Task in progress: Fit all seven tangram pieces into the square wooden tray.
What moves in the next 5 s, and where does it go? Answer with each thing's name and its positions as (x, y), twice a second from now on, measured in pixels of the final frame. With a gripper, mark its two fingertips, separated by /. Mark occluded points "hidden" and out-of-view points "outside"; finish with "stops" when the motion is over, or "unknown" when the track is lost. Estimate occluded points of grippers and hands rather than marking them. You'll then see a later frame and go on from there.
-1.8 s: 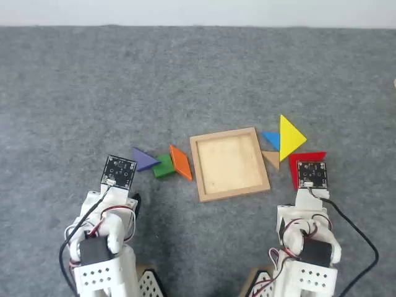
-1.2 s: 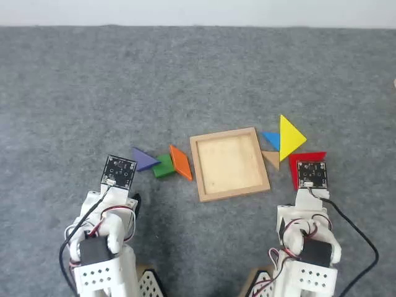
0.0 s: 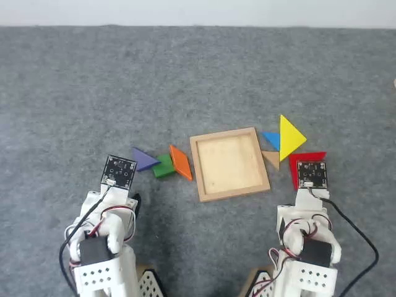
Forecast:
left gripper: (116, 208)/(125, 210) (116, 208)/(125, 210) (116, 208)/(125, 210) (116, 208)/(125, 210) (116, 208)/(125, 210) (116, 208)/(125, 210) (116, 208)/(125, 210) (116, 208)/(125, 210) (116, 203)/(125, 204) (115, 189)/(124, 190) (114, 176)/(124, 176)
right gripper: (295, 211)/(304, 211) (295, 211)/(304, 211) (295, 211)/(304, 211) (295, 211)/(304, 211) (295, 211)/(304, 211) (295, 211)/(304, 211) (295, 211)/(304, 211) (295, 211)/(304, 211) (295, 208)/(303, 208) (294, 201)/(302, 199) (293, 193)/(301, 190)

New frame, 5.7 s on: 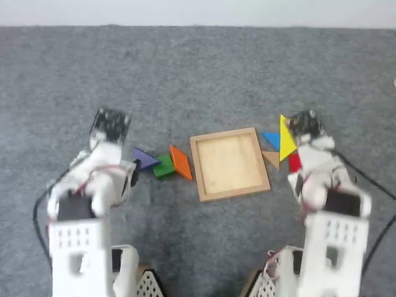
large red triangle: (304, 166) (304, 166) (304, 166) (304, 166) (305, 167) (305, 167) (306, 167) (308, 167) (308, 166) (309, 166) (312, 200)
left gripper: (114, 155)/(123, 157) (127, 162)/(136, 163) (126, 167)/(135, 168) (126, 167)/(135, 168) (126, 168)/(135, 169) stops
right gripper: (300, 161)/(308, 159) (311, 154)/(319, 151) (301, 148)/(309, 148) (295, 150)/(304, 152) (295, 152)/(304, 154) (296, 155)/(304, 157) (296, 157)/(304, 160) (299, 149)/(306, 153) (299, 147)/(307, 151) (301, 147)/(309, 152) (311, 161)/(319, 165)

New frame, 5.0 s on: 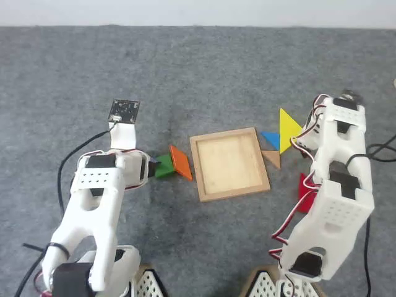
large red triangle: (312, 200) (312, 200) (314, 200) (319, 200) (324, 199) (346, 206) (355, 209) (353, 209) (353, 210) hidden hidden
left gripper: (127, 170)/(136, 171) (127, 170)/(135, 171) (125, 170)/(134, 171) (122, 170)/(130, 170) (118, 170)/(127, 170) stops
right gripper: (311, 161)/(319, 165) (316, 165)/(324, 166) (319, 171)/(328, 169) (317, 181)/(326, 178) (315, 191)/(324, 186) (338, 194)/(353, 189) (348, 200)/(368, 192) (339, 205)/(362, 194) (337, 209)/(361, 197) (339, 210)/(362, 198) (342, 211)/(363, 200)

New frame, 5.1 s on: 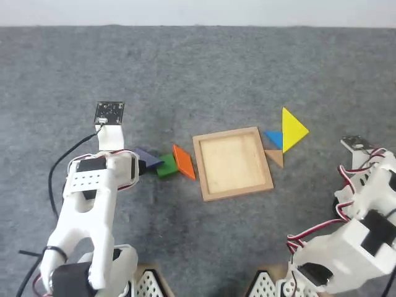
large red triangle: hidden hidden hidden hidden hidden (268, 136) (274, 136) (273, 135) (271, 132) (245, 129) (243, 129)
small blue triangle: (276, 138) (276, 138) (276, 138) (276, 138) hidden hidden (283, 139) hidden hidden (276, 149) (274, 150)
small tan triangle: (277, 157) (277, 157) (277, 157) (277, 157) (277, 157) (277, 157) (277, 157) (276, 157) (276, 157) (273, 163) (273, 165)
right gripper: (342, 211)/(364, 200) (345, 209)/(364, 199) (344, 204)/(361, 195) (324, 186)/(341, 177) (275, 154)/(292, 145) (253, 130)/(271, 121) (277, 125)/(294, 117) (284, 125)/(299, 118) (276, 127)/(291, 121) (269, 142)/(283, 136) (275, 116)/(287, 114)

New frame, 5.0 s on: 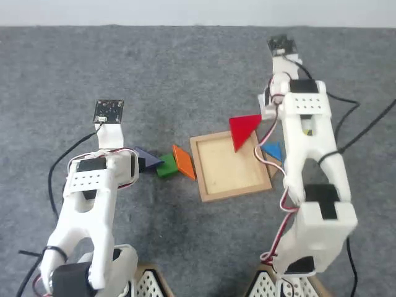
large red triangle: (243, 129) (243, 129) (243, 129) (244, 128) (243, 128) (239, 135) (231, 151) (226, 160) (226, 162) (228, 169) (230, 179)
right gripper: (275, 116)/(287, 114) (265, 101)/(278, 101) (251, 112)/(265, 110) (242, 119)/(256, 114) (236, 122)/(249, 117) (232, 127)/(246, 122) (226, 143)/(239, 138) (222, 152)/(235, 147) (224, 149)/(236, 144) (229, 151)/(241, 146) (233, 163)/(245, 158)

